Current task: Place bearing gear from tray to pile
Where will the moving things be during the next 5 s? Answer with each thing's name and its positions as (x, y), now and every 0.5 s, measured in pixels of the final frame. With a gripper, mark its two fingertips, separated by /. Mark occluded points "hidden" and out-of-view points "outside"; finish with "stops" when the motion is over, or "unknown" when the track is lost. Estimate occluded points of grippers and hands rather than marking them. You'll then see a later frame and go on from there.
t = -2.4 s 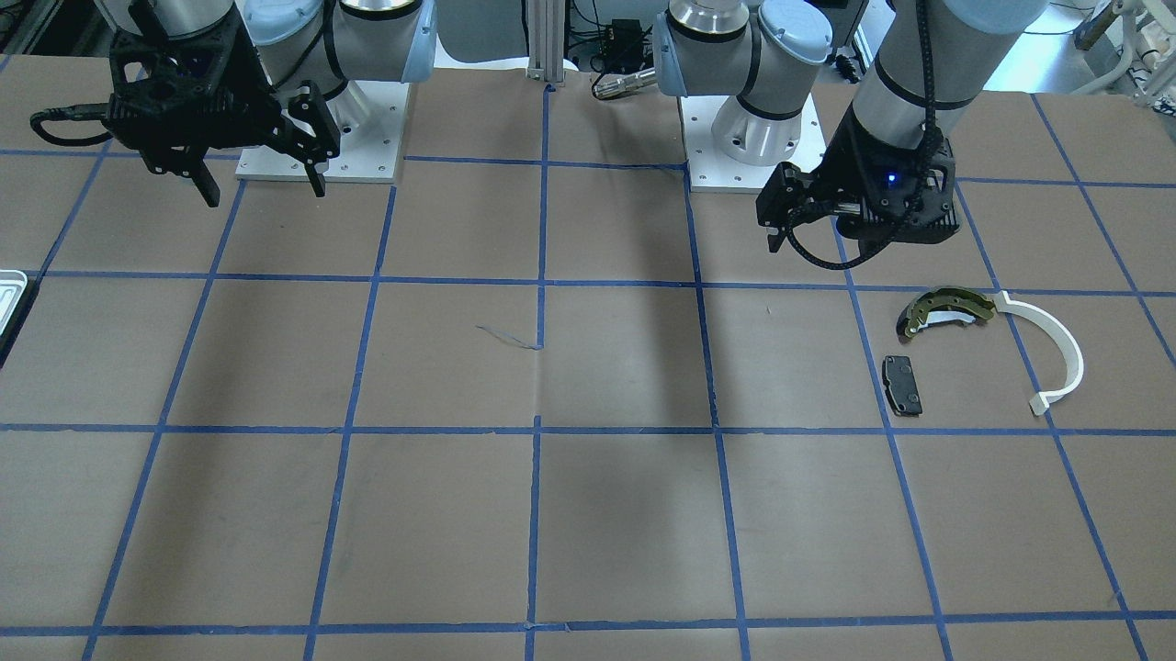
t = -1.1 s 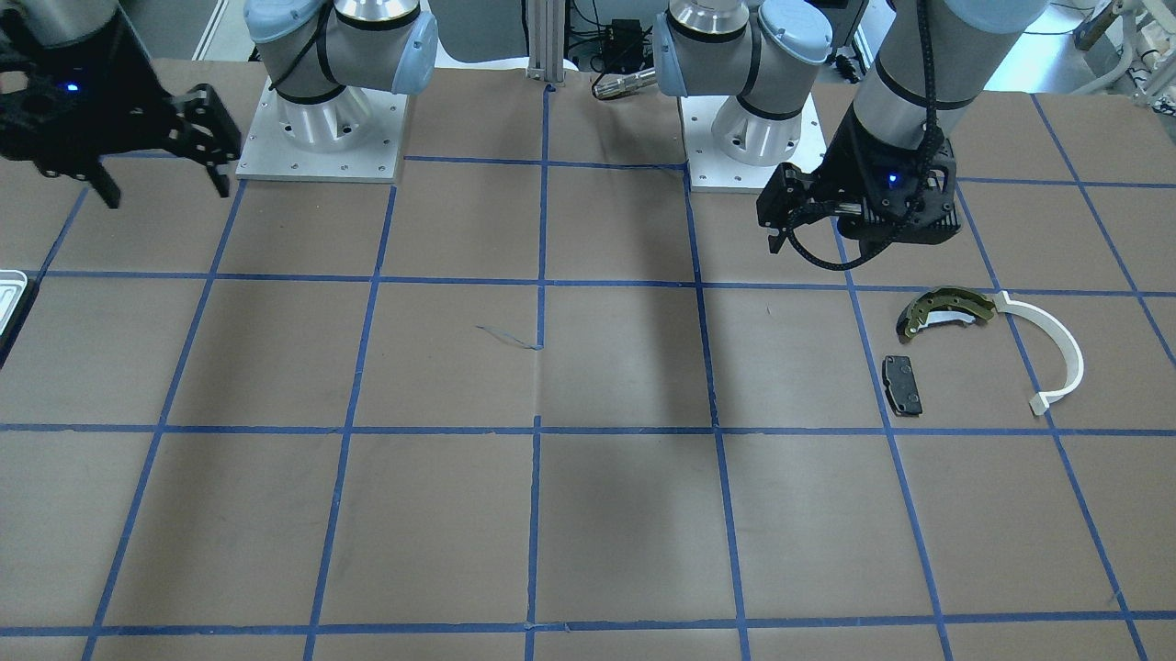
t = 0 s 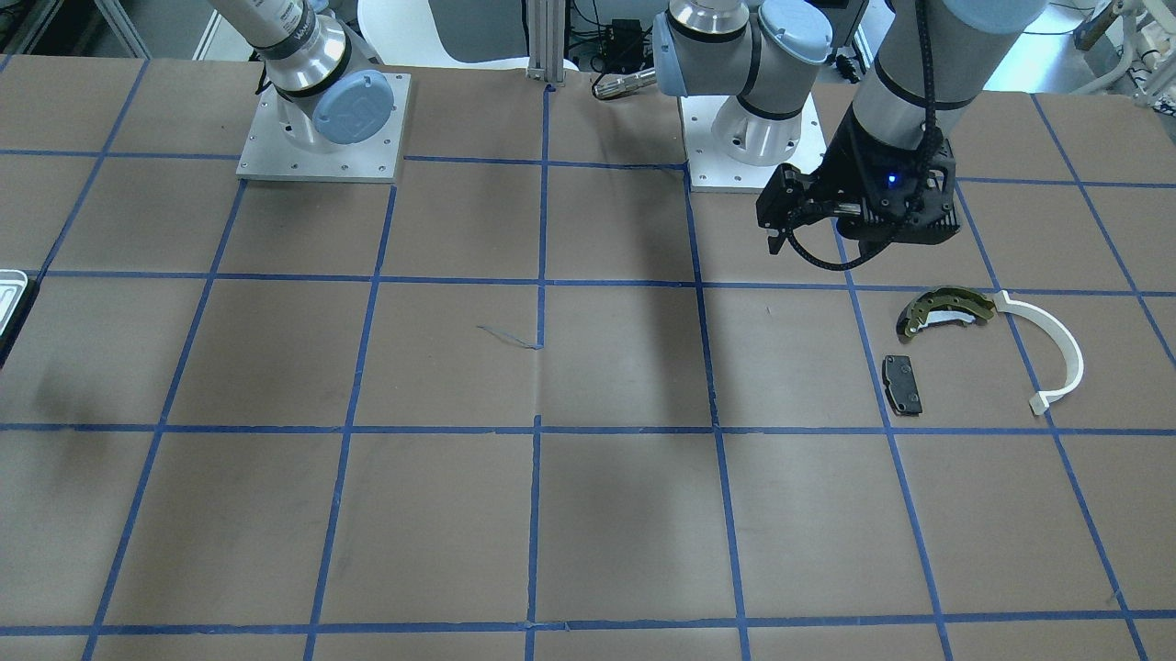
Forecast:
robot's right gripper: outside outside outside outside outside outside outside (157, 408)/(137, 406) (461, 368)/(442, 367) (573, 347)/(557, 346) (582, 355)/(555, 355)

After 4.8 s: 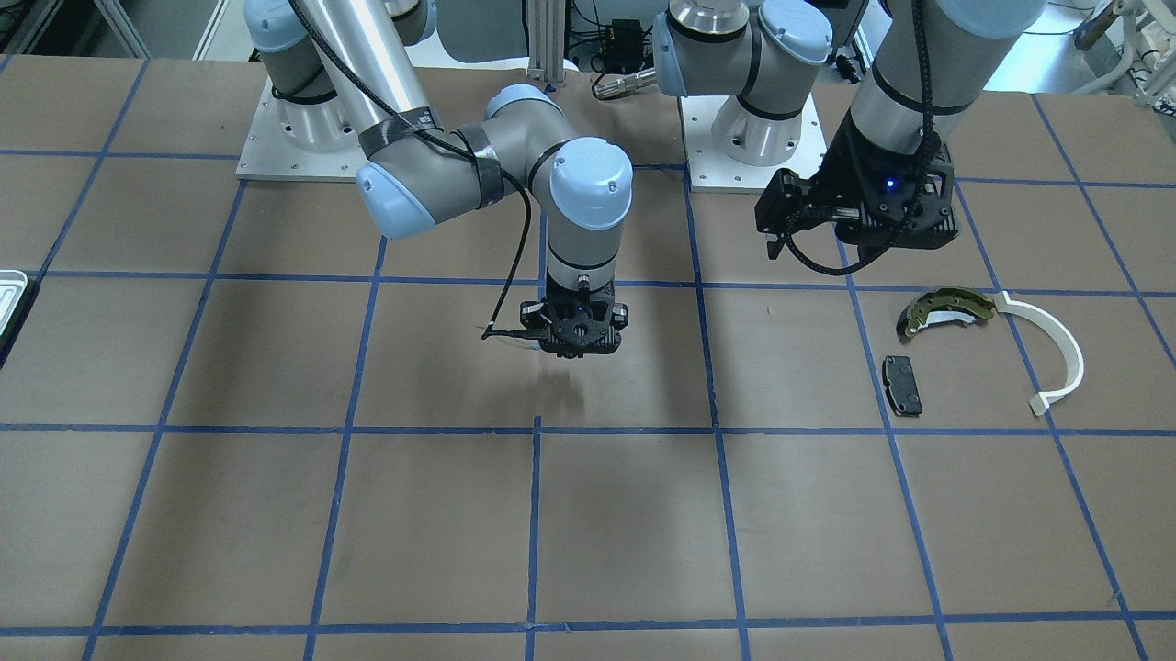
robot's left gripper: (855, 259)/(773, 254) (855, 259)/(773, 254) (844, 275)/(764, 273) (736, 327)/(661, 324) (645, 358)/(577, 356) (618, 367)/(556, 366) (604, 370)/(555, 368) (596, 369)/(554, 368) (586, 373)/(570, 372) (672, 396)/(654, 394) (869, 412)/(850, 409)
robot's right gripper: (578, 352)/(561, 351) (576, 369)/(528, 369) (427, 433)/(351, 447) (189, 432)/(104, 460) (12, 374)/outside outside outside (4, 363)/outside (1, 348)/outside outside outside

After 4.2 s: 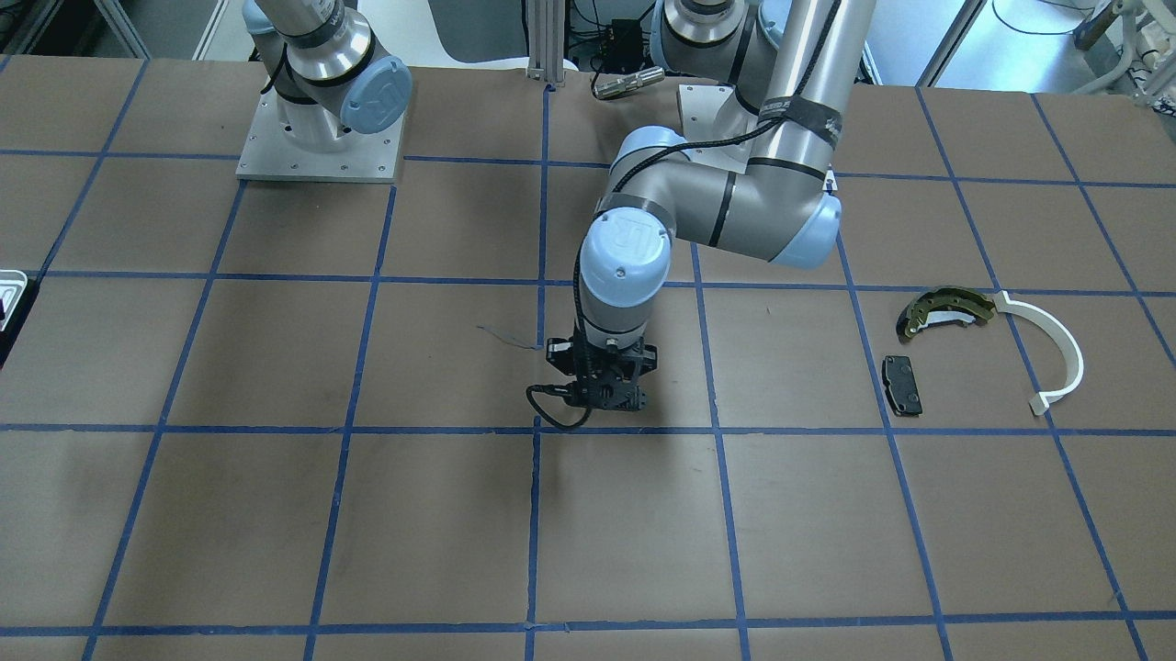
robot's left gripper: (603, 381)/(586, 380) (761, 406)/(741, 403) (923, 407)/(905, 405) (989, 383)/(972, 382) (966, 383)/(950, 381) (958, 378)/(943, 376) (956, 380)/(941, 378) (956, 382)/(941, 379) (968, 382)/(933, 377) (1002, 378)/(941, 368) (1023, 369)/(956, 360)

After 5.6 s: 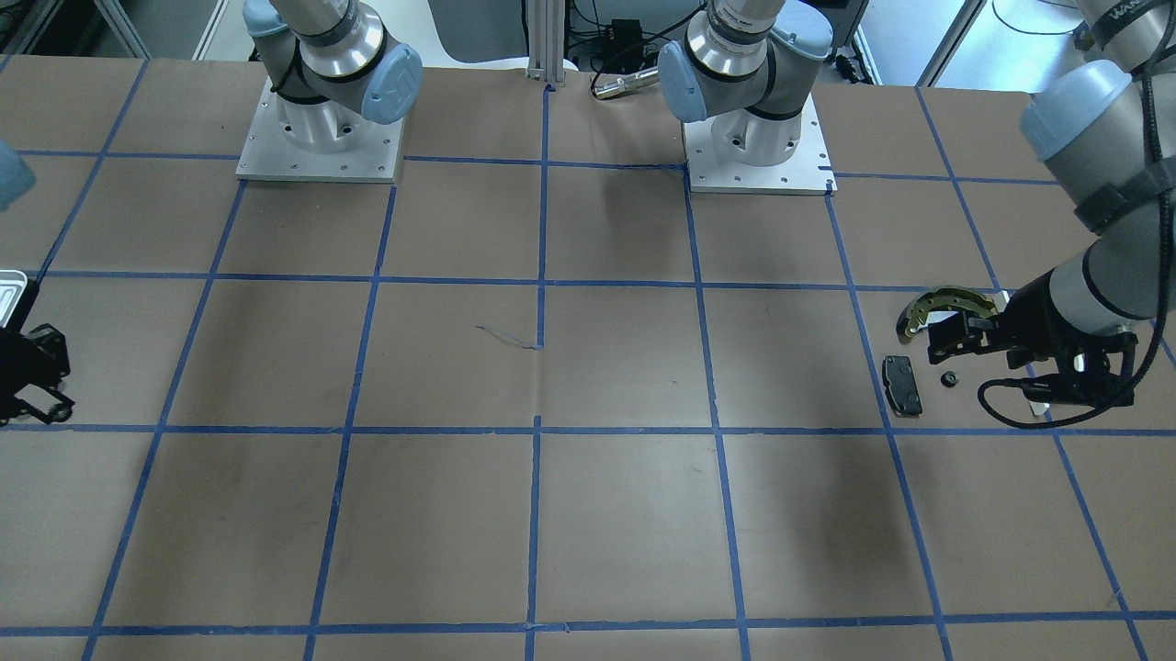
robot's left gripper: (1003, 361)/(931, 357) (945, 363)/(867, 362) (902, 335)/(824, 336) (881, 330)/(803, 330) (854, 335)/(777, 335) (757, 343)/(680, 342) (659, 357)/(588, 363) (629, 365)/(564, 370) (618, 369)/(557, 376) (611, 374)/(556, 381) (600, 378)/(564, 382)
robot's right gripper: (63, 405)/(46, 419) (279, 415)/(261, 425) (483, 385)/(466, 390) (574, 372)/(557, 375) (566, 383)/(521, 389) (453, 341)/(370, 351) (396, 235)/(297, 246) (360, 200)/(259, 212) (332, 217)/(229, 225) (311, 224)/(207, 231) (306, 226)/(204, 231)

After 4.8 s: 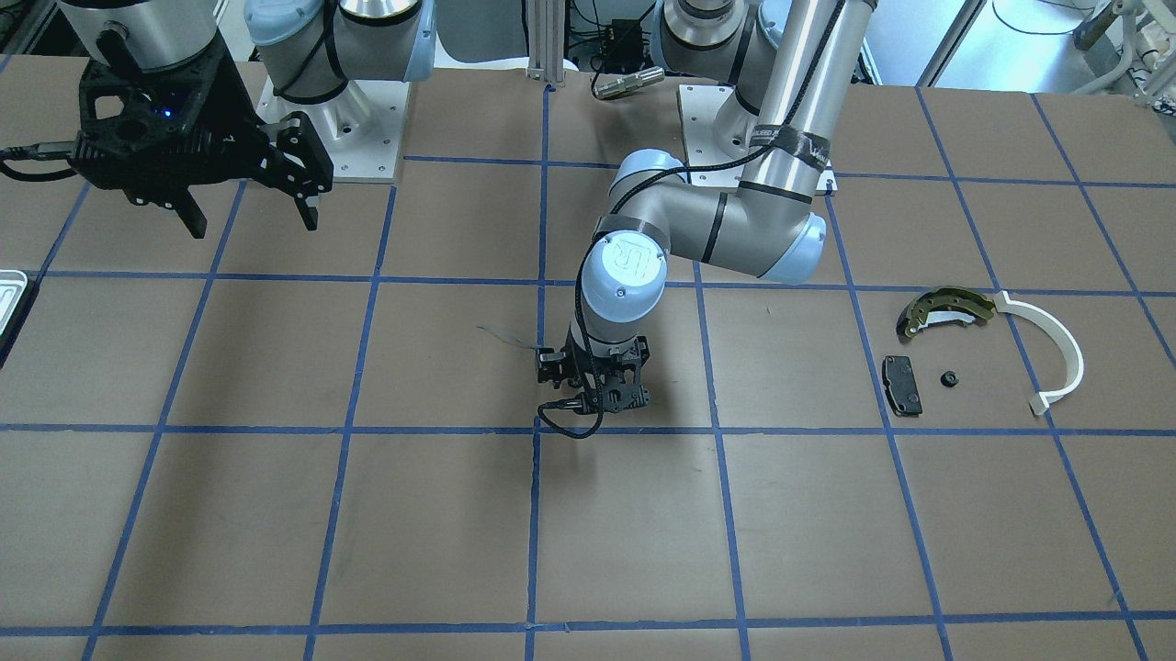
small black bearing gear: (575, 380) hidden hidden hidden hidden hidden hidden hidden hidden (966, 377) (965, 380)
robot's left gripper: (607, 376)/(558, 382) (590, 380)/(573, 382) (613, 393)/(595, 395) (763, 406)/(744, 406) (948, 391)/(930, 388) (999, 384)/(984, 380) (986, 390)/(971, 386) (986, 384)/(971, 380) (980, 381)/(966, 377) (976, 380)/(962, 376) (994, 386)/(955, 376)

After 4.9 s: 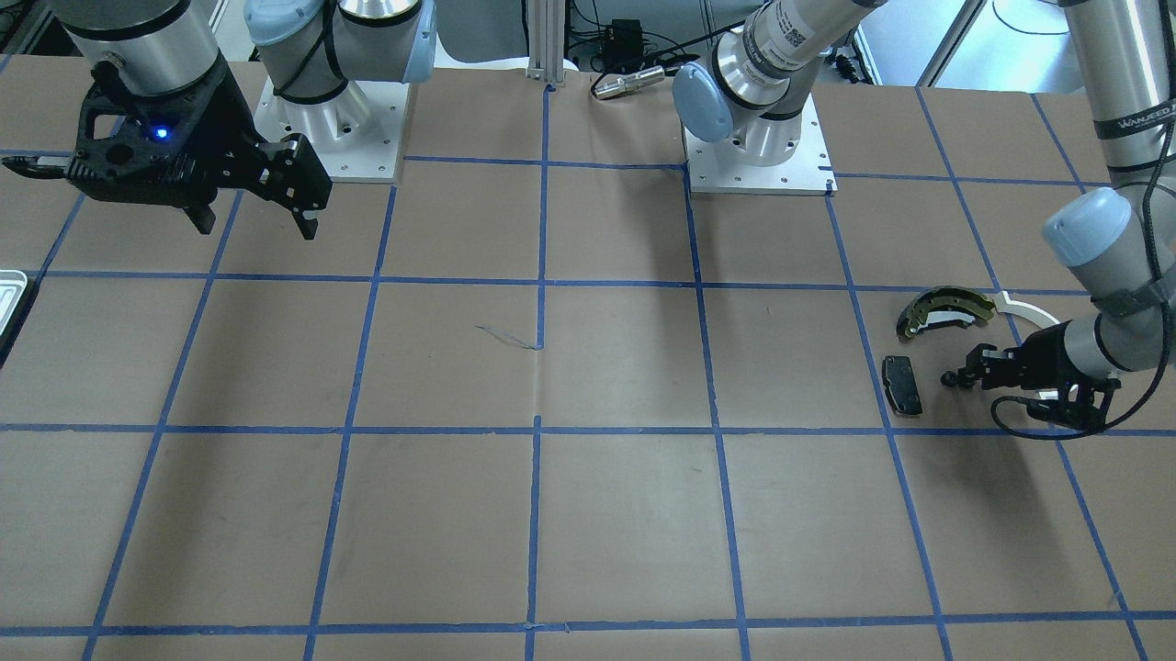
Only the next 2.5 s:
robot's left gripper: (986, 385)/(956, 377) (1024, 380)/(969, 366) (1057, 367)/(985, 350) (984, 331)/(898, 318) (883, 284)/(795, 277) (845, 251)/(761, 243)

